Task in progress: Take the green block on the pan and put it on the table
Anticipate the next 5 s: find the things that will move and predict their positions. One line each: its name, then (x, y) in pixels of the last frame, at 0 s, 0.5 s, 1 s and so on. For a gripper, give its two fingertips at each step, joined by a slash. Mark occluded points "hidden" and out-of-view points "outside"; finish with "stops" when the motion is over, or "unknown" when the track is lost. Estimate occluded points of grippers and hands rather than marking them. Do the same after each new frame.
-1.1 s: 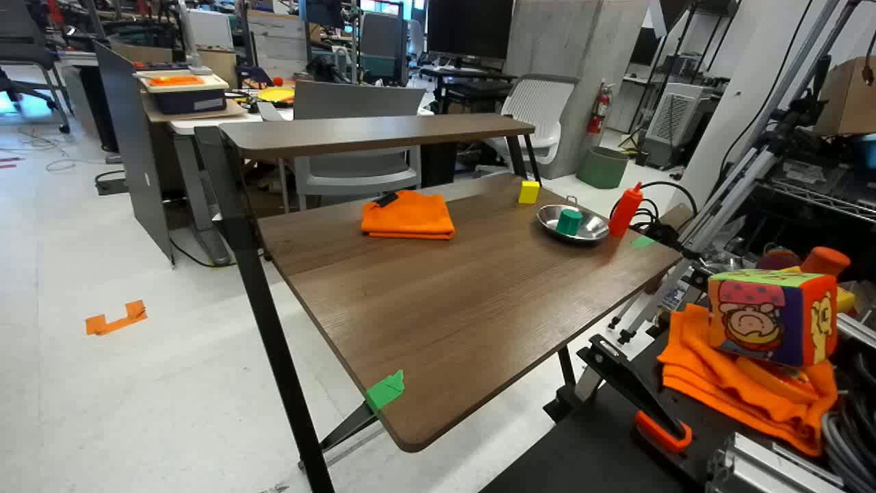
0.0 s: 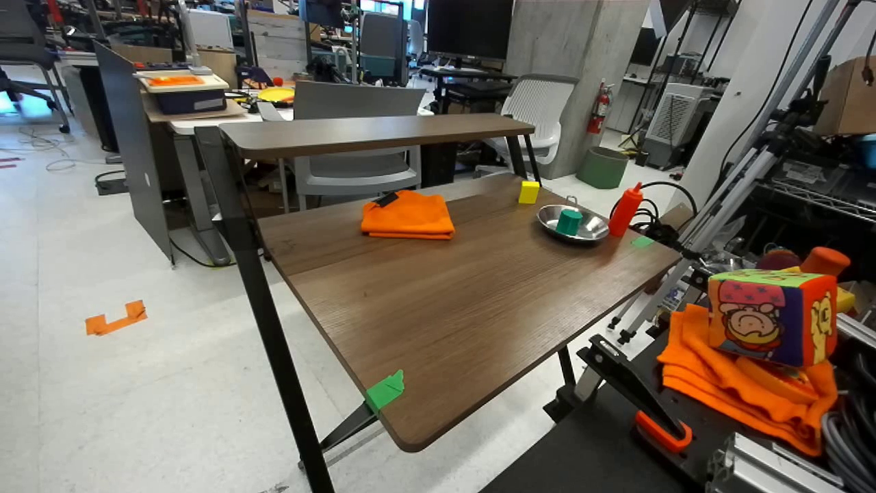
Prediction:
green cylindrical block: (569, 222) (569, 222) (569, 222) (569, 222) (569, 222) (569, 222) (569, 222) (575, 215) (581, 207) (593, 230) (600, 242)
gripper: outside (758, 49)/(714, 45) (693, 120)/(648, 121) (636, 159)/(595, 163) (600, 187)/(563, 192) (587, 207)/(552, 214) (579, 222)/(560, 228) (582, 215)/(567, 220) (591, 200)/(576, 206) (602, 232)/(589, 239) (621, 252)/(607, 260)

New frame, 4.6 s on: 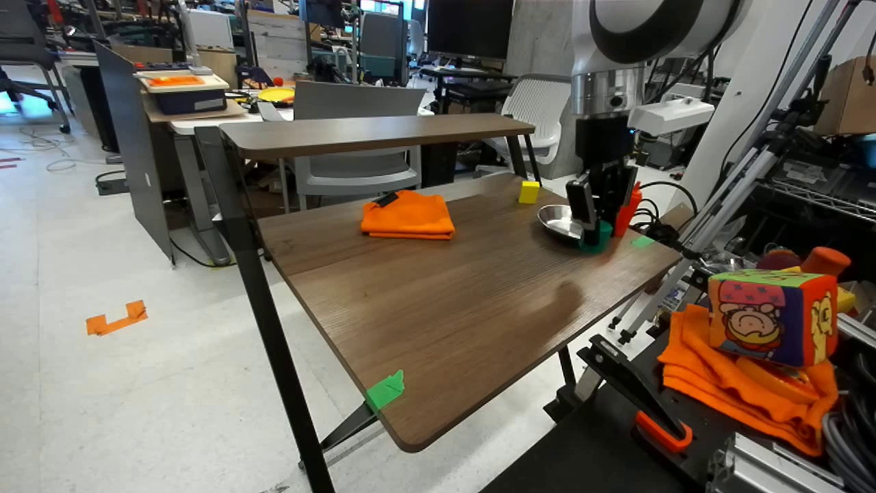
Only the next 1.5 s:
green cylindrical block: (595, 236) (601, 244) (607, 252) (612, 260)
gripper: (606, 236)/(592, 243) (622, 257)/(608, 265) (632, 257)/(609, 270) (724, 228)/(680, 239)

